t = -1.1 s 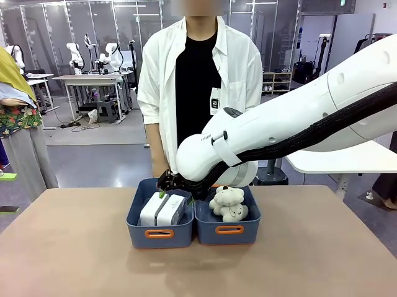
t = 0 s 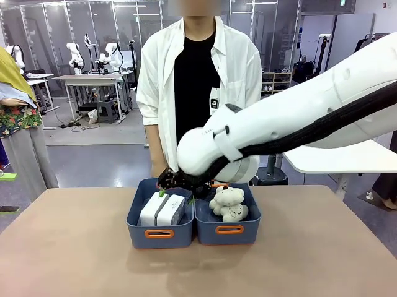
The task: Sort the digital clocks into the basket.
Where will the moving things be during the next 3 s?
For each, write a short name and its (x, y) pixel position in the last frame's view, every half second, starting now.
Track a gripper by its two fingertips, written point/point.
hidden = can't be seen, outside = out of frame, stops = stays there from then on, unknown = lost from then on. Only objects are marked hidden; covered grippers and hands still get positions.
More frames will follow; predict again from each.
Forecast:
robot's right gripper: (186, 203)/(160, 194) (226, 178)/(204, 157) (318, 185)/(302, 154) (383, 184)/(375, 144) (384, 193)/(376, 153) (386, 191)/(379, 150) (387, 191)/(379, 150)

